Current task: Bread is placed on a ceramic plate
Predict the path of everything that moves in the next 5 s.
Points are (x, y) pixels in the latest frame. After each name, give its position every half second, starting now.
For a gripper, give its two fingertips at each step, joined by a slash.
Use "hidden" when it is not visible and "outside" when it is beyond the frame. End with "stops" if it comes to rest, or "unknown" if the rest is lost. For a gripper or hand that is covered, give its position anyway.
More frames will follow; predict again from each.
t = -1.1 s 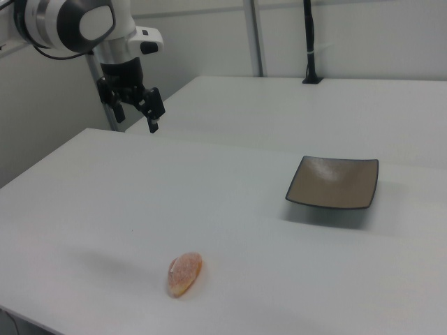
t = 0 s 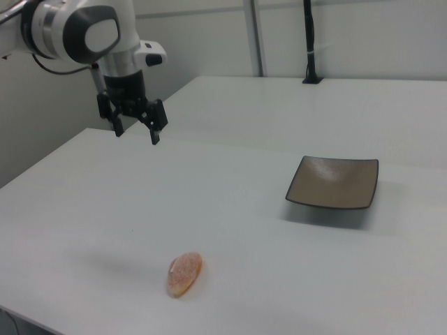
bread roll: (184, 274) (184, 274) (184, 274) (184, 274) (184, 274) (184, 274) (184, 274) (193, 258) (203, 239) (219, 220) (254, 205)
black two-finger gripper: (119, 135)/(156, 144) (135, 162)/(173, 167) (148, 191)/(186, 194) (153, 217)/(190, 222) (156, 242)/(192, 248) (160, 254)/(195, 260) (164, 266)/(198, 271) (177, 252)/(205, 258) (191, 233)/(212, 240) (210, 214)/(225, 221) (245, 199)/(261, 203)

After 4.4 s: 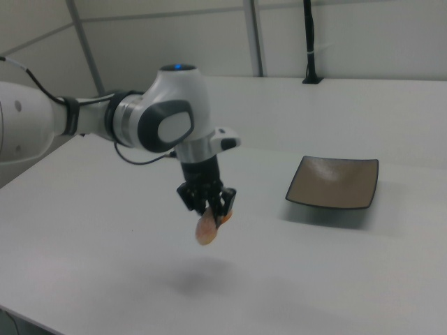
bread roll: (212, 223) (247, 208) (283, 193) (311, 181) (319, 181) (326, 181) (329, 182) stops
black two-finger gripper: (203, 217)/(219, 225) (238, 202)/(254, 207) (273, 187)/(289, 189) (301, 175)/(317, 176) (308, 177)/(326, 177) (315, 178)/(334, 177) (316, 170)/(340, 168) (312, 157)/(345, 153) (260, 140)/(294, 142) (199, 122)/(233, 132) (164, 118)/(197, 130)

